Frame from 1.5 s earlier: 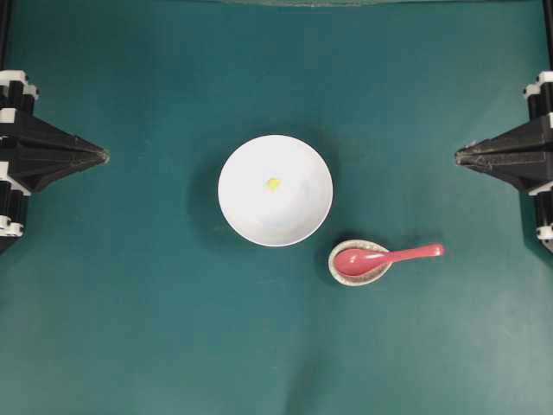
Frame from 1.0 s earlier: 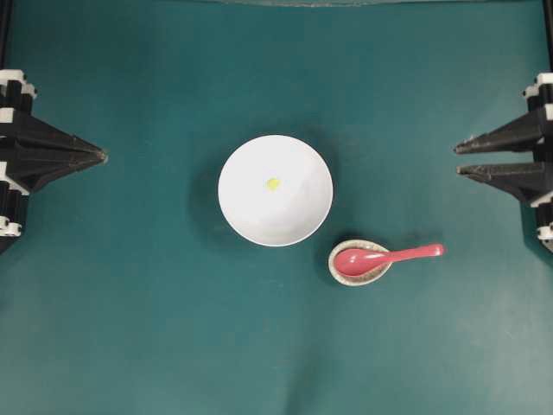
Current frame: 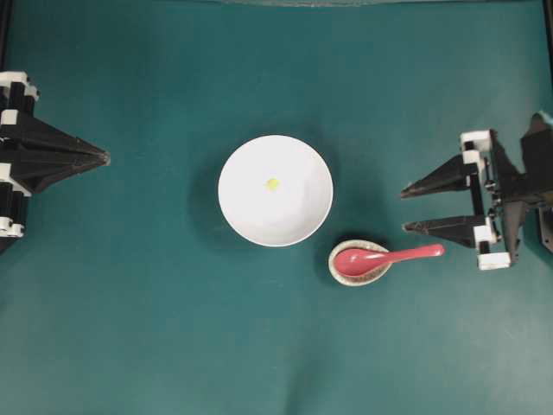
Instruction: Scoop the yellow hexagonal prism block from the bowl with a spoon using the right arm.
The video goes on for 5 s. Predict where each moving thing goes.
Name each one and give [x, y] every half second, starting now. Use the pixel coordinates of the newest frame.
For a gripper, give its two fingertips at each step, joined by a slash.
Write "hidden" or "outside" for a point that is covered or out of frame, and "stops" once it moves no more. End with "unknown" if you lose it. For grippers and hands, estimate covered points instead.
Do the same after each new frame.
red spoon: [383, 259] [383, 259] [383, 259] [383, 259] [383, 259] [379, 254] [361, 232] [340, 206] [319, 180] [307, 182] [310, 185]
robot's right gripper: [414, 237]/[407, 183] [411, 260]/[401, 210] [410, 277]/[398, 230] [409, 278]/[398, 232] [408, 276]/[398, 235] [403, 264]/[398, 235] [387, 258]/[382, 227] [363, 224]/[362, 192] [342, 191]/[346, 160] [331, 194]/[337, 165] [332, 194]/[339, 165]

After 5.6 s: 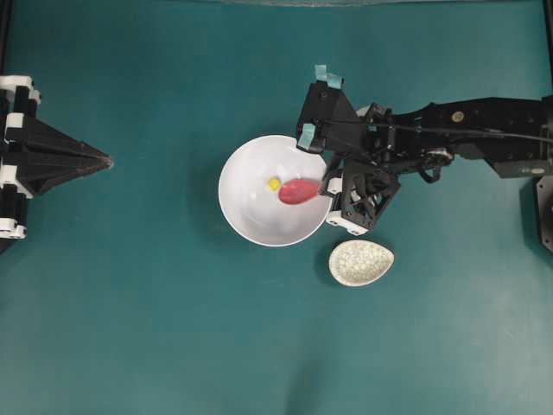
red spoon: [311, 188] [299, 184] [289, 179] [281, 177] [280, 187] [278, 175] [305, 170] [318, 180] [322, 190] [317, 195] [311, 200]
yellow hexagonal block: [273, 184] [263, 182] [249, 179] [239, 181] [237, 192] [292, 197] stops
robot's right gripper: [328, 200]/[336, 173] [313, 193]/[321, 167] [296, 186]/[305, 159] [289, 183]/[298, 157] [288, 194]/[296, 167] [289, 184]/[297, 155] [320, 181]/[329, 151] [347, 191]/[359, 162] [338, 206]/[351, 178] [328, 210]/[341, 183] [321, 209]/[334, 183]

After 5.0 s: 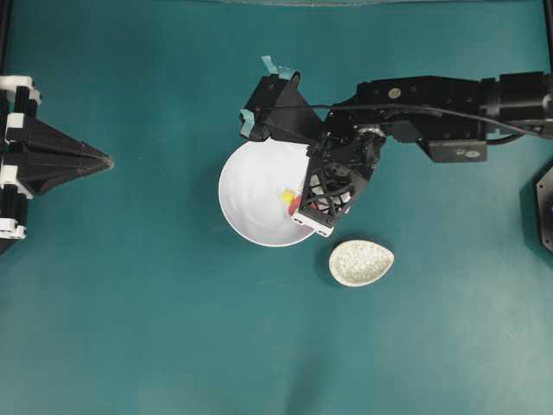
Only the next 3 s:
red spoon: [311, 200] [291, 192] [274, 185] [272, 182] [278, 181] [280, 182] [283, 174]
yellow hexagonal block: [288, 197] [262, 188] [242, 179] [237, 175] [252, 179] [252, 179] [257, 170]
robot's right gripper: [321, 209]/[333, 183] [299, 198]/[311, 173] [279, 189]/[290, 163] [278, 188]/[289, 162] [287, 189]/[297, 163] [293, 191]/[302, 165] [304, 182]/[312, 155]

